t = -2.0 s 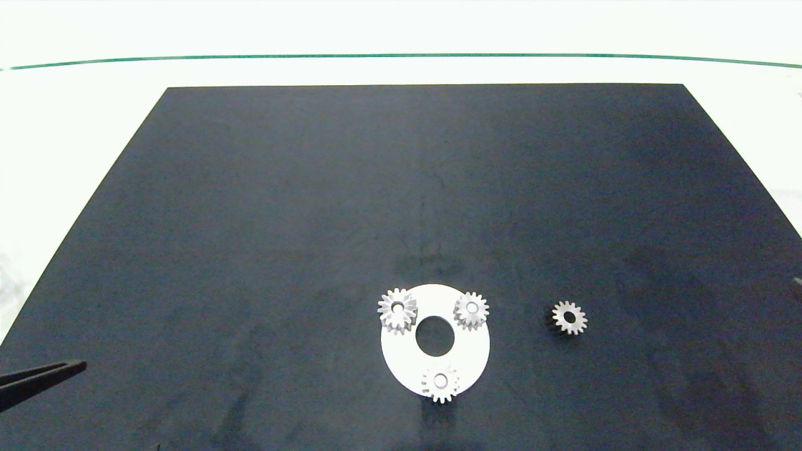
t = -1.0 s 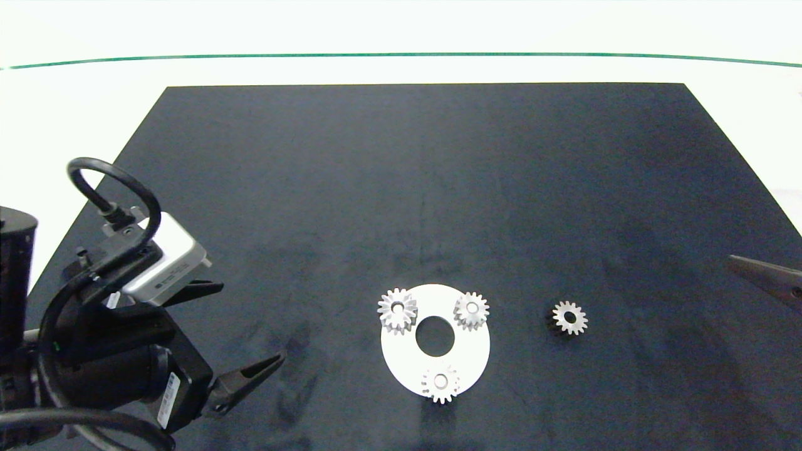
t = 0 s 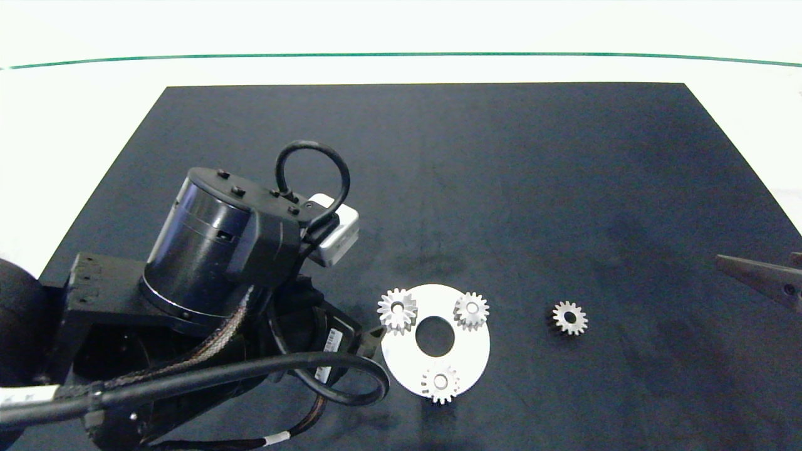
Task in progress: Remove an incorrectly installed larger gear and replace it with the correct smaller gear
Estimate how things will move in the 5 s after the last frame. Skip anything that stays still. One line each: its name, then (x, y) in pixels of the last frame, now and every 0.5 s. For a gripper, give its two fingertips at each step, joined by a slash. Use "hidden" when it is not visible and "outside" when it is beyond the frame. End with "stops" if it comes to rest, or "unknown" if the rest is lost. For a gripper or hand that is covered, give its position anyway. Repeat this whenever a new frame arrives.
robot's left gripper: (310, 284)/(381, 333) (341, 302)/(412, 351) (363, 305)/(433, 352) (379, 295)/(446, 341) (377, 292)/(441, 335) (378, 294)/(437, 334) (383, 297)/(432, 331) (388, 303)/(428, 330) (393, 307)/(422, 327) (397, 312)/(417, 325) (399, 310)/(416, 323)

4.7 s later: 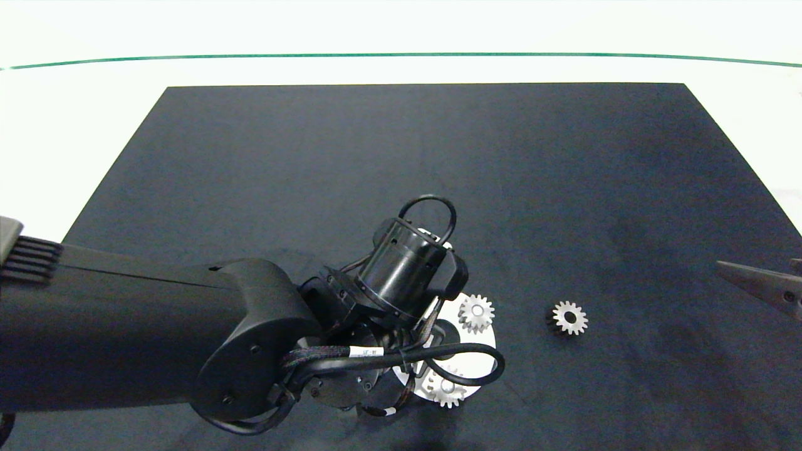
larger white gear: hidden hidden hidden hidden (326, 264) hidden hidden (289, 294) stops
robot's left gripper: (398, 311)/(416, 324) (399, 309)/(417, 321) (394, 308)/(412, 320) (388, 293)/(407, 305) (341, 271)/(360, 281) (291, 275)/(310, 283) (258, 266)/(325, 293) (248, 268)/(317, 295) (202, 267)/(281, 294) (127, 253)/(221, 278) (72, 253)/(174, 278)
robot's right gripper: (723, 263)/outside (723, 263)/outside (722, 262)/outside (723, 261)/outside (724, 263)/outside (725, 265)/outside (724, 265)/outside (708, 276)/(786, 270) (660, 302)/(732, 285) (608, 305)/(673, 279) (562, 321)/(620, 290)

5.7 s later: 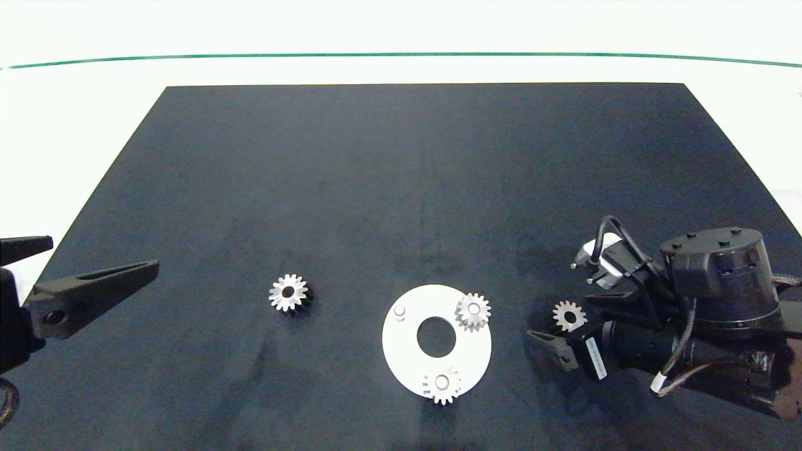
smaller white gear: (568, 318) (568, 318) (568, 318) (568, 318) (569, 317) (569, 317) (550, 297) (518, 270) (444, 286) (410, 295) (402, 301)
robot's left gripper: (49, 246)/(154, 270) (42, 244)/(148, 268) (42, 244)/(148, 268) (42, 245)/(148, 269) (44, 249)/(149, 273) (44, 250)/(149, 275) (39, 263)/(143, 289) (17, 275)/(123, 302) (1, 277)/(107, 305) outside/(101, 305) outside/(99, 306)
robot's right gripper: (534, 330)/(591, 297) (540, 328)/(589, 300) (546, 325)/(586, 302) (551, 323)/(583, 305) (554, 318)/(577, 306) (558, 318)/(572, 309) (561, 297)/(575, 288) (509, 270)/(524, 260) (427, 283)/(443, 272) (397, 300)/(413, 288) (390, 307)/(405, 294)

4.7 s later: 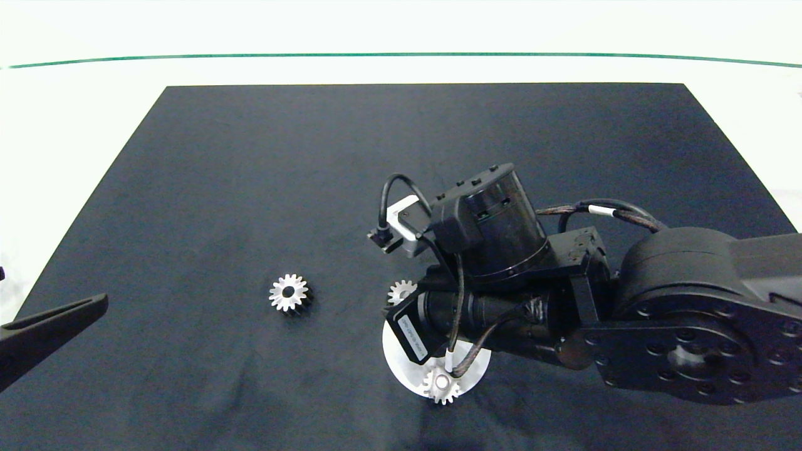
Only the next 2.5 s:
smaller white gear: (403, 297) (401, 302) (399, 306) (399, 310) stops
robot's right gripper: (393, 301)/(408, 288) (390, 308)/(405, 295) (389, 311)/(404, 298) (365, 332)/(420, 281) (375, 325)/(432, 274) (439, 291)/(502, 241)

